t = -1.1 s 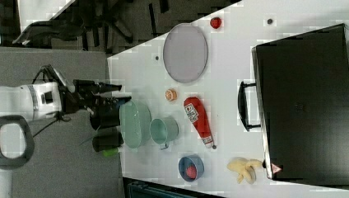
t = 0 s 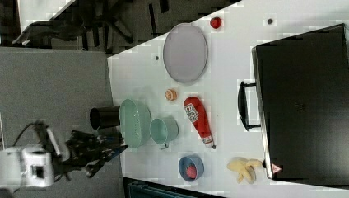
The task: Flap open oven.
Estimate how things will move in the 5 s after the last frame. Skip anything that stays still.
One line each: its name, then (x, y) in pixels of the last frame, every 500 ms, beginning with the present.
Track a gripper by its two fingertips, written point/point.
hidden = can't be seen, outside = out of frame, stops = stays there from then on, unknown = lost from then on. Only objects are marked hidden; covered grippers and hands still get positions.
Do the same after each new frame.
oven door with black handle: (256, 109) (256, 109) (256, 109) (256, 109) (256, 109) (256, 109) (254, 108) (251, 106) (249, 105) stops
black robot gripper: (123, 139)/(128, 147) (156, 137)/(158, 142) (189, 122)/(192, 124) (216, 114)/(219, 113) (234, 113)/(238, 112) (251, 113)/(257, 111) (248, 111)/(253, 110) (242, 109)/(247, 108) (237, 108)/(241, 108) (233, 109)/(236, 109) (233, 109)/(236, 109)

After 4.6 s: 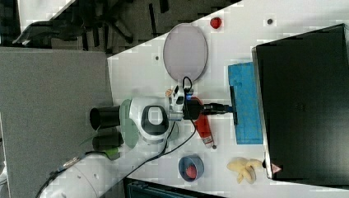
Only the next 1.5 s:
black robot gripper: (232, 109)/(235, 109) (232, 109)/(236, 109) (205, 100)/(208, 101) (177, 90)/(181, 93)

